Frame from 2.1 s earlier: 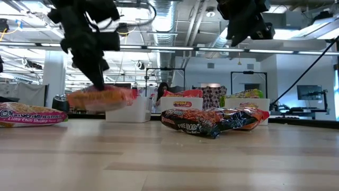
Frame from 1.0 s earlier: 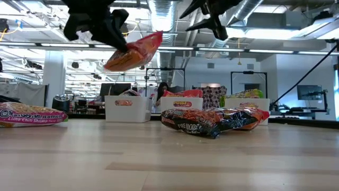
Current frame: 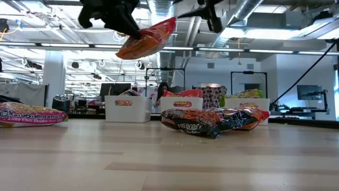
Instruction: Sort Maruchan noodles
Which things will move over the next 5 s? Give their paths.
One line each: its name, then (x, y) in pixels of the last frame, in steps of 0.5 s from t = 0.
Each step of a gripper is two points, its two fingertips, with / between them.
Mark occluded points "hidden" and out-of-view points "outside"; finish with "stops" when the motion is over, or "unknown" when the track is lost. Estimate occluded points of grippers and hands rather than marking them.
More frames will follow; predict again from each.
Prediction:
red noodle packet: (148, 40) (150, 42) (151, 43) (151, 43) (158, 51) (170, 64) (176, 68) (184, 71) (181, 82) (177, 89) (176, 91)
robot's left gripper: (142, 36)/(142, 36) (150, 35)/(150, 35) (151, 34)/(151, 34) (154, 31)/(154, 31) (153, 32)/(152, 32) (154, 35)/(153, 32) (155, 35)/(156, 33) (151, 43)/(153, 41) (147, 48)/(150, 46) stops
robot's right gripper: (173, 4)/(178, 19) (168, 16)/(174, 30) (169, 26)/(176, 38) (171, 32)/(173, 37) (172, 34)/(172, 35) (175, 41)/(175, 41) (180, 46)/(180, 47) (188, 51)/(188, 51) (188, 62)/(188, 62) (182, 69)/(182, 69) (185, 86)/(185, 86)

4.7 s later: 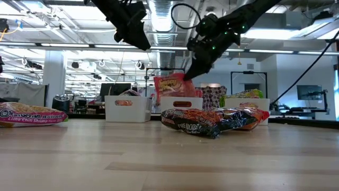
red noodle packet: (175, 91) (176, 92) (177, 94) (177, 96) stops
robot's left gripper: (146, 49)/(149, 47) (146, 49)/(149, 47) (146, 49)/(149, 47) (146, 49)/(149, 47) (146, 49)/(149, 47) (143, 52)/(147, 50) (146, 36)/(149, 34) (143, 28)/(145, 24) (138, 32)/(139, 29) (138, 31)/(139, 27) (139, 29)/(141, 23)
robot's right gripper: (183, 78)/(183, 78) (188, 88)/(189, 88) (189, 74)/(192, 76) (173, 70)/(176, 73) (177, 89)/(181, 90) (182, 67)/(185, 70) (205, 53)/(208, 59) (266, 44)/(267, 55) outside outside outside

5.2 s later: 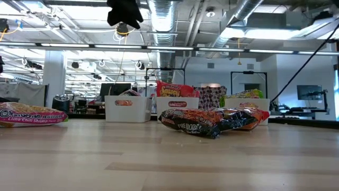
black fire noodle packet: hidden hidden hidden hidden hidden hidden (331, 66) (290, 58) (222, 45) (198, 36) (185, 28)
robot's left gripper: (140, 27)/(142, 22) (140, 27)/(143, 21) (139, 27)/(143, 21) (141, 33)/(144, 27) (143, 38)/(146, 32) (144, 35)/(146, 29) (143, 36)/(145, 29) (139, 39)/(143, 29) (149, 30)/(154, 17) (163, 20)/(168, 7) (164, 21)/(169, 8)
robot's right gripper: outside outside outside outside outside outside outside (296, 40)/(296, 40) (217, 34)/(217, 34) (196, 28)/(196, 28) (187, 24)/(187, 24)

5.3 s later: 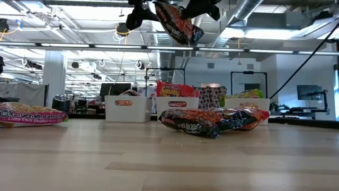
black fire noodle packet: (177, 23) (174, 19) (175, 22) (160, 12) (142, 7) (135, 29) (130, 59) (129, 79) (131, 86) (132, 89) (133, 92)
robot's left gripper: (164, 20)/(169, 7) (165, 16)/(169, 4) (166, 11)/(167, 10) outside outside (127, 12)/(127, 12) (119, 54)/(119, 54) (121, 70)/(122, 70) (124, 83)/(124, 83) (120, 93)/(122, 91) (123, 89)/(126, 84)
robot's right gripper: (183, 19)/(183, 19) (179, 15)/(179, 15) (178, 13)/(180, 16) outside/(189, 6) outside/(194, 3) (196, 8)/(198, 13) (196, 8)/(198, 13) (194, 7)/(197, 12) stops

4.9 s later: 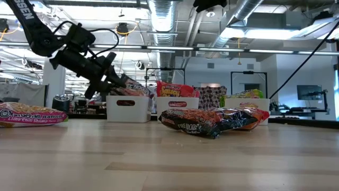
robot's left gripper: (122, 91)/(126, 86) (112, 99)/(116, 94) (122, 81)/(124, 75) (122, 72)/(124, 67) (120, 80)/(122, 77) (118, 98)/(121, 95) (118, 95)/(121, 92) (121, 65)/(123, 62) (119, 31)/(119, 27) (119, 30)/(119, 25) (118, 35)/(119, 31)
robot's right gripper: (193, 6)/(196, 12) (193, 6)/(197, 12) (193, 6)/(197, 12) (194, 7)/(197, 12) (193, 7)/(197, 13) (193, 7)/(197, 13) (193, 7)/(197, 13) (194, 7)/(198, 13) (208, 15)/(215, 24) (232, 53)/(240, 59) (239, 88)/(248, 93)

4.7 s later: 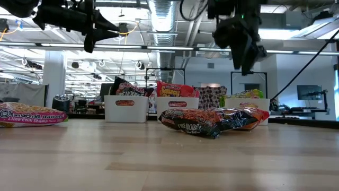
red noodle packet: (241, 118) (241, 118) (241, 118) (241, 118) (242, 119) (242, 118) (236, 109) (229, 96) (218, 76) (198, 62) (184, 70)
robot's left gripper: (119, 33)/(119, 29) (118, 35)/(119, 31) (118, 37)/(119, 32) (118, 37)/(119, 33) (117, 39)/(118, 35) (117, 41)/(118, 36) (117, 41)/(118, 36) (117, 40)/(118, 36) (117, 41)/(118, 37) (116, 43)/(117, 39) (115, 44)/(117, 41)
robot's right gripper: (235, 69)/(243, 75) (238, 92)/(245, 97) (237, 101)/(243, 106) (236, 108)/(243, 114) (233, 109)/(240, 114) (236, 112)/(237, 112) (236, 103)/(236, 103) (226, 81)/(226, 81) (217, 58)/(217, 58) (200, 47)/(200, 47) (186, 62)/(186, 62)

